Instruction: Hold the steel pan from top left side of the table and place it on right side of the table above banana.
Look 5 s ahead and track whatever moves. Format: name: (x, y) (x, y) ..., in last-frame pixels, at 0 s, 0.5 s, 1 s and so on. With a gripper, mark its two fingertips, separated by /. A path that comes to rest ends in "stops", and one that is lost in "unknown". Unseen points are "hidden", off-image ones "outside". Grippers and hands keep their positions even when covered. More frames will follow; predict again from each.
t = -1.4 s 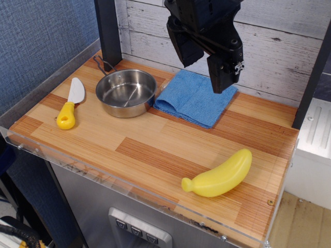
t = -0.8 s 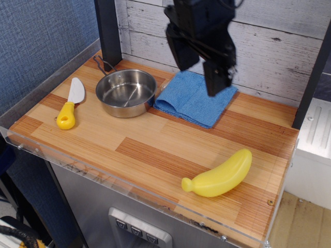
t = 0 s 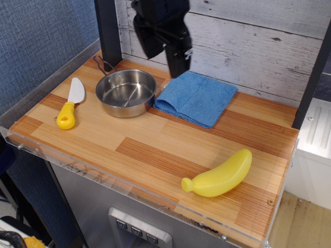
steel pan: (126, 92) (126, 92) (126, 92) (126, 92) (126, 92) (124, 95) (124, 97) (102, 73) (117, 53) (188, 69) (224, 100)
black robot gripper: (153, 57)/(176, 77) (141, 72)/(163, 91) (133, 85)/(153, 104) (133, 95)/(150, 114) (132, 105)/(146, 123) (134, 114)/(140, 122) (134, 115)/(139, 120) (115, 88)/(119, 94) (134, 71)/(140, 76) (203, 90)/(209, 96) (235, 124)/(242, 131)

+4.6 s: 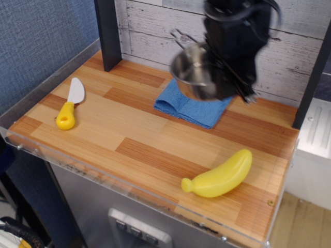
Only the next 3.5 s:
steel pan: (202, 72) (225, 103) (228, 115) (231, 126) (232, 128) stops
black robot gripper: (217, 94)/(223, 100) (235, 127)/(242, 133) (236, 140)/(242, 147) (235, 151)/(241, 159) (232, 150)/(241, 165) (229, 140)/(244, 167) (226, 113)/(245, 145) (219, 87)/(240, 119)

